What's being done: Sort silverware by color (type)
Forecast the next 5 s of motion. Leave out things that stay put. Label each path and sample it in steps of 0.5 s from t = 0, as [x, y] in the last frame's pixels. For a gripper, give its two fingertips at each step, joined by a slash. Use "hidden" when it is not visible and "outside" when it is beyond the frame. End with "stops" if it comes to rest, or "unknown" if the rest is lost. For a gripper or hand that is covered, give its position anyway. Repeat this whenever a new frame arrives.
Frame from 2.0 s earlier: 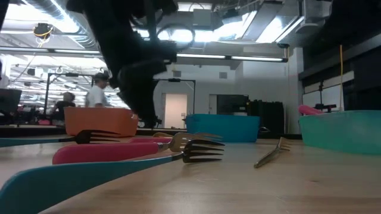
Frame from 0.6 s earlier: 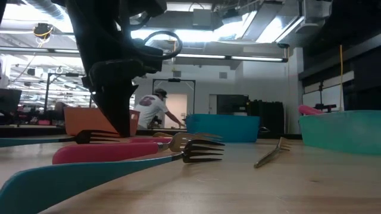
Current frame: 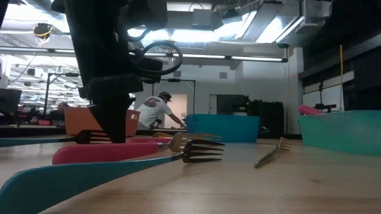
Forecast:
gold fork: [126, 140] [126, 140] [128, 139] [140, 133] [170, 116] [197, 101] [214, 85] [228, 71] [229, 68] [229, 64] [230, 62]
robot's left gripper: [119, 149]/[120, 151] [120, 150]/[121, 150] [122, 149]/[123, 149] [133, 134]/[133, 134] [169, 118]/[169, 118] [196, 104]/[197, 103] [210, 95]/[211, 94] [230, 73]/[230, 71] [229, 69]/[229, 68] [229, 68]/[230, 67] [233, 62]/[234, 60]
robot's right gripper: [310, 50]/[308, 55] [310, 50]/[308, 55] [290, 20]/[289, 27] [276, 19]/[273, 24] [255, 18]/[250, 21] [244, 31]/[239, 35] [242, 34]/[237, 36] [247, 40]/[239, 41] [241, 71]/[233, 67] [239, 79]/[232, 73] [238, 78]/[233, 75]

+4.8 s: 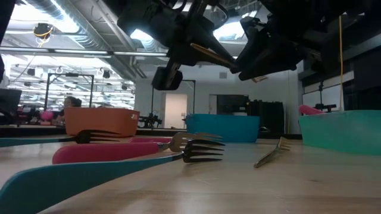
gold fork: [230, 62] [230, 61] [230, 58] [238, 61] [245, 64] [232, 51] [219, 38] [214, 30] [213, 29] [216, 32] [218, 32]
robot's left gripper: [231, 64]/[232, 62] [233, 61]/[234, 60] [232, 59]/[234, 54] [230, 58]/[233, 51] [206, 33]/[208, 27] [151, 15]/[153, 11] [124, 12]/[126, 9] [150, 31]/[153, 28] [173, 50]/[177, 47] [189, 54]/[193, 51] [191, 61]/[195, 58]
robot's right gripper: [238, 79]/[231, 73] [237, 78]/[236, 77] [239, 79]/[239, 79] [250, 84]/[250, 84] [255, 87]/[255, 87] [234, 69]/[234, 69] [217, 51]/[217, 51] [211, 38]/[211, 38] [214, 42]/[214, 42] [218, 43]/[218, 43] [221, 43]/[221, 43]

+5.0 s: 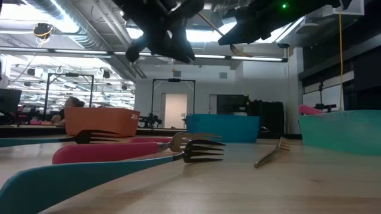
robot's left gripper: [191, 61]/[195, 58] [191, 67]/[200, 62] [212, 37]/[219, 30] [215, 28]/[222, 20] [213, 29]/[220, 22] [211, 30]/[219, 23] [211, 30]/[219, 23] [212, 28]/[217, 24] [215, 26]/[216, 25] stops
robot's right gripper: [221, 43]/[221, 43] [227, 44]/[227, 44] [229, 45]/[229, 45] [224, 45]/[224, 45] [219, 44]/[219, 44] [217, 44]/[217, 44] [217, 44]/[217, 44] [218, 44]/[218, 44] [217, 44]/[217, 44] [216, 44]/[217, 44] [216, 40]/[219, 40]

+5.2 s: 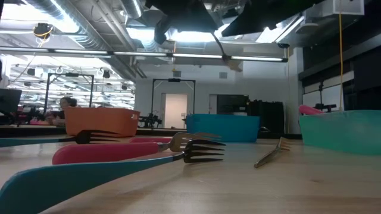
gold fork: [215, 37] [204, 43] [163, 32] [127, 29] [116, 35] [111, 45] [111, 69] [109, 89] [103, 102] [101, 106] [100, 106]
robot's left gripper: [215, 29]/[216, 29] [206, 32]/[206, 32] [167, 24]/[168, 24] [127, 24]/[127, 23] [116, 34]/[117, 33] [114, 39]/[115, 39] [118, 70]/[118, 69] [110, 87]/[111, 87] [105, 100]/[106, 100] [99, 105]/[102, 104] [97, 105]/[103, 103]
robot's right gripper: [222, 34]/[225, 34] [248, 12]/[249, 13] [253, 10]/[252, 12] stops

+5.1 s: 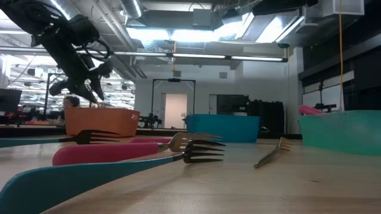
robot's left gripper: [97, 102]/[103, 100] [92, 87]/[97, 84] [93, 74]/[98, 70] [98, 69]/[102, 64] [114, 54]/[117, 48] [126, 58]/[128, 52] [117, 71]/[120, 62] [58, 77]/[64, 64] [57, 61]/[64, 49] [38, 103]/[44, 99] [24, 133]/[29, 133]
robot's right gripper: [253, 12]/[253, 13] [254, 14]/[253, 15] [254, 14]/[253, 15] [254, 13]/[253, 15] [261, 4]/[256, 8] stops

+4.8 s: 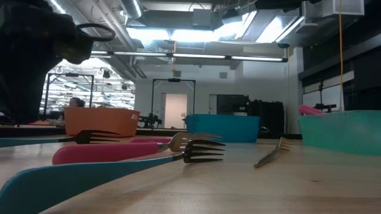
black fork with teal handle: [49, 140] [49, 140] [49, 140] [55, 137] [71, 128] [87, 118] [119, 105] [162, 89] [205, 74] [202, 92] [198, 111]
robot's left gripper: [26, 125]/[32, 123] [23, 140]/[28, 140] [23, 150]/[28, 152] [28, 150]/[30, 151] [50, 148]/[51, 148] [73, 140]/[73, 140] [138, 94]/[138, 94] [203, 62]/[204, 62] [204, 78]/[204, 78] [193, 106]/[193, 106] [192, 112]/[192, 113]
robot's right gripper: [260, 3]/[256, 7] [260, 3]/[256, 7] [260, 3]/[256, 7] [260, 3]/[256, 7] [260, 3]/[256, 7] [260, 3]/[256, 6] outside outside outside outside [252, 1]/[250, 2]

